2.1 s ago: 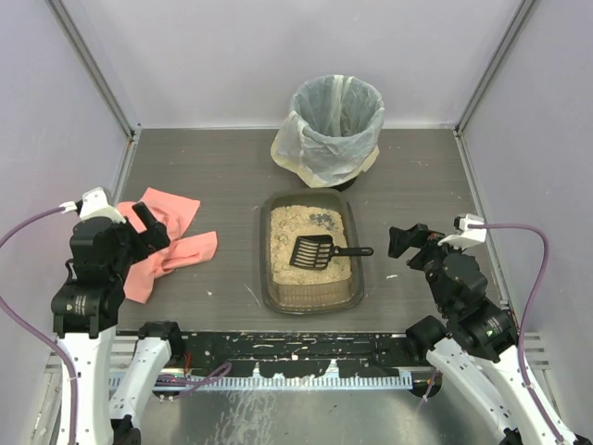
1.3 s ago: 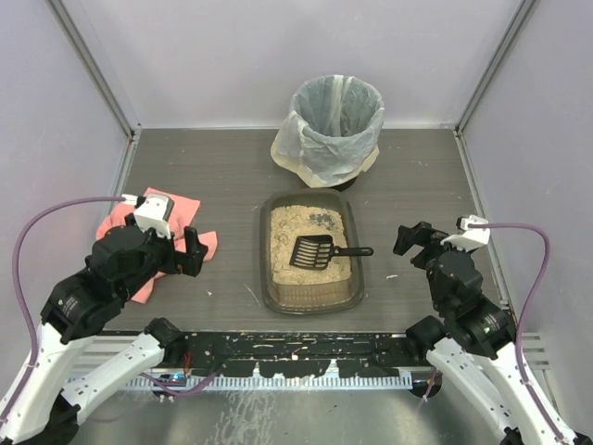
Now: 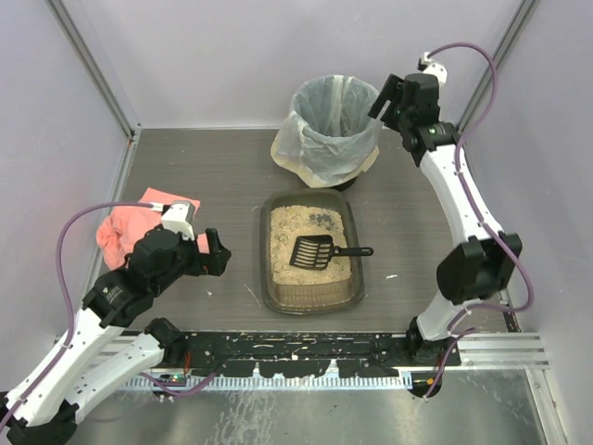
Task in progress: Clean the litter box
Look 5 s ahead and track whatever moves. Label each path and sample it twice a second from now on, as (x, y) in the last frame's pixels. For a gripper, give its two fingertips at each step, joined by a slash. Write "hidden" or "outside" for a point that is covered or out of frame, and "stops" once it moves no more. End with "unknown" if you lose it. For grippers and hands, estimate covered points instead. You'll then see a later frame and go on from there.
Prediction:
trash bin with plastic liner: (330, 133) (333, 134) (348, 138) (379, 155) (384, 169) stops
robot's left gripper: (196, 247)/(230, 251) (195, 247)/(229, 251) (193, 247)/(228, 250) (194, 248)/(229, 250) (195, 248)/(230, 251) (207, 248)/(240, 251) (224, 242)/(256, 245) (233, 243)/(264, 245) stops
robot's right gripper: (373, 107)/(400, 118) (372, 120)/(382, 123) (394, 120)/(398, 121) (434, 150)/(438, 152) (433, 153)/(457, 165) (421, 194)/(446, 204) (378, 252)/(392, 262) (368, 244)/(376, 253) (345, 248)/(353, 253) (348, 241)/(354, 245) (349, 236)/(353, 239)

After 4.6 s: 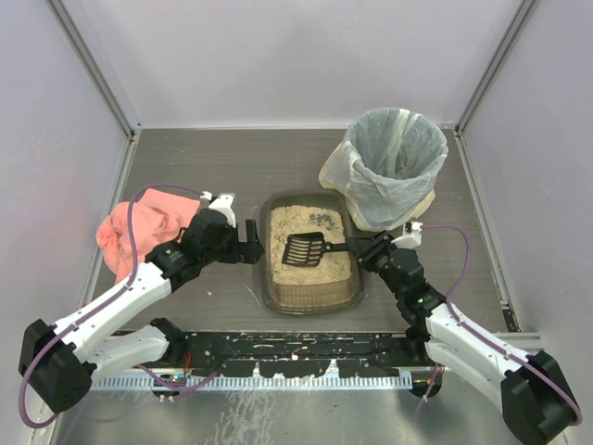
black slotted litter scoop: (314, 248) (313, 246) (310, 239) (319, 233) (325, 229) (324, 224) (322, 223) (313, 224) (305, 220) (300, 218) (288, 220)
dark litter box with sand: (311, 251) (311, 251) (311, 251) (311, 251) (311, 251) (311, 251) (305, 253) (292, 257) stops
robot's left gripper: (232, 246)/(262, 249) (232, 247)/(263, 249) (231, 247)/(262, 250) (229, 245)/(260, 247) (240, 245)/(268, 248) (248, 246)/(272, 249) (251, 249)/(265, 251) (234, 257)/(247, 259) (228, 260)/(248, 263) (236, 261)/(249, 264) (238, 260)/(250, 263)
robot's right gripper: (348, 240)/(353, 244) (348, 236)/(351, 238) (334, 228)/(337, 229) (339, 208)/(343, 209) (341, 208)/(346, 209) (332, 201)/(337, 201) (331, 202)/(336, 202) (321, 203)/(326, 204) (309, 192)/(314, 192) (306, 192)/(311, 192) (301, 197)/(306, 198)

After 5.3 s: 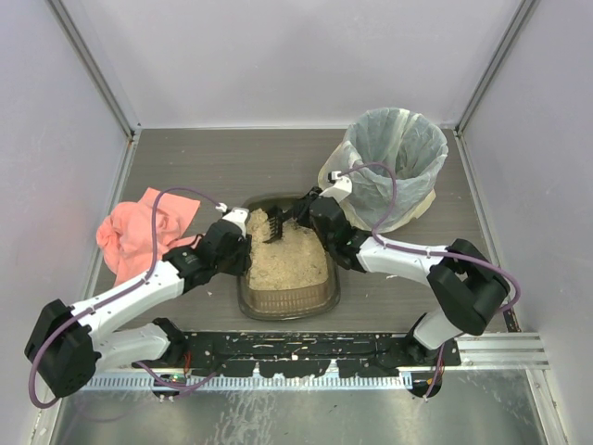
black slotted litter scoop: (282, 221) (279, 222) (277, 223) (276, 225) (285, 231) (293, 238) (300, 243) (302, 245) (303, 243) (307, 235) (306, 235)
robot's left gripper: (239, 260)/(249, 262) (239, 259)/(247, 261) (237, 259)/(246, 260) (238, 258)/(246, 260) (233, 256)/(255, 260) (224, 241)/(255, 247) (208, 238)/(242, 244) (199, 245)/(233, 253) (196, 248)/(231, 256) stops
robot's right gripper: (293, 203)/(298, 204) (281, 205)/(285, 206) (279, 206)/(284, 207) (281, 216)/(285, 217) (296, 224)/(300, 226) (310, 233)/(313, 235) (325, 239)/(327, 241) (329, 243)/(331, 245) (331, 240)/(332, 242) (335, 233)/(336, 235) (339, 226)/(339, 228)

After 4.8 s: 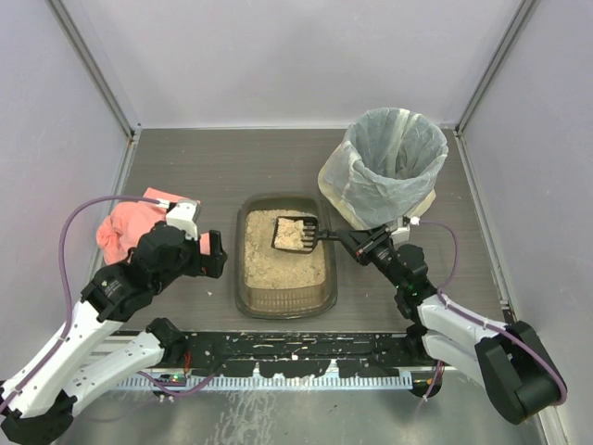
black slotted litter scoop: (307, 235) (305, 235) (307, 234) (309, 233) (308, 234) (305, 235) (304, 227) (311, 191) (344, 147) (395, 135) (416, 142)
beige litter clumps: (290, 234) (289, 236) (292, 234) (296, 233) (294, 235) (291, 236) (290, 227) (295, 191) (329, 145) (383, 132) (405, 139)
robot's left gripper: (191, 247)/(227, 254) (194, 248)/(229, 255) (195, 245)/(230, 252) (199, 242)/(234, 247) stops
robot's right gripper: (338, 230)/(339, 233) (341, 228)/(342, 230) (337, 228)/(337, 230) (340, 229)/(341, 232) (336, 231)/(337, 233) (339, 228)/(340, 230) (335, 224)/(336, 226) (335, 196)/(336, 198) (379, 146)/(379, 150) (430, 140)/(432, 143) (437, 142)/(442, 144)

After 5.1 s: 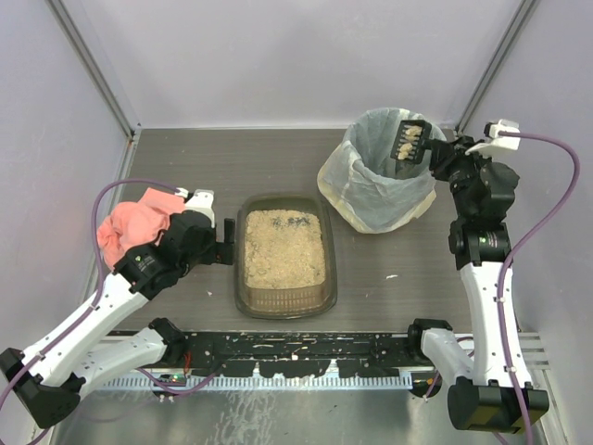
black slotted litter scoop: (419, 144) (416, 146) (422, 136) (382, 155) (316, 194) (293, 233) (291, 231) (288, 233) (283, 236) (276, 238) (271, 239)
beige litter clumps: (409, 142) (391, 164) hidden hidden hidden hidden hidden hidden hidden hidden hidden
robot's left gripper: (198, 241)/(234, 245) (199, 242)/(235, 246) (200, 242)/(235, 246) (202, 242)/(237, 245) (208, 243)/(242, 246) (213, 248)/(246, 252) (219, 252)/(248, 256) (224, 257)/(248, 260) (233, 260)/(246, 262) (238, 262)/(244, 263) (232, 259)/(241, 261)
robot's right gripper: (436, 141)/(442, 142) (425, 141)/(432, 140) (438, 135)/(445, 135) (419, 141)/(425, 140) (338, 183)/(342, 182) (293, 221)/(298, 220) (288, 216)/(294, 215) (286, 223)/(292, 222) (293, 223)/(298, 223) (281, 225)/(285, 227) (278, 228)/(282, 229)

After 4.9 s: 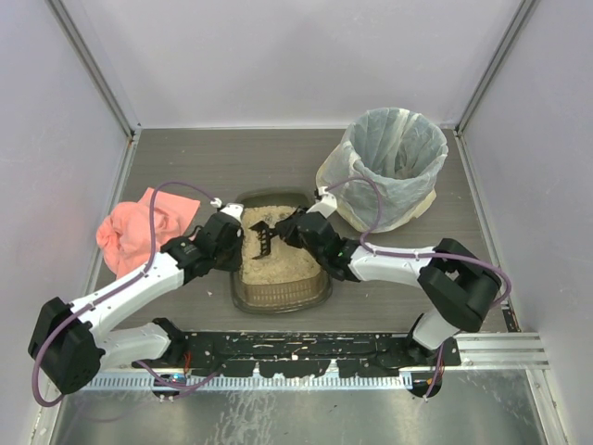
black slotted litter scoop: (271, 238) (271, 248) (277, 251) (287, 248) (295, 242) (296, 239) (294, 236) (294, 234) (293, 232) (291, 233) (296, 230)
robot's left gripper: (234, 259)/(240, 261) (217, 250)/(247, 253) (200, 241)/(235, 243) (192, 240)/(228, 243) (190, 240)/(227, 242) (192, 240)/(228, 242) (193, 239)/(229, 241) stops
robot's right gripper: (277, 227)/(281, 228) (285, 242)/(289, 244) (297, 245)/(300, 248) (311, 244)/(313, 246) (323, 244)/(324, 246) (321, 237)/(322, 240) (323, 236)/(324, 239) (325, 232)/(326, 234) stops

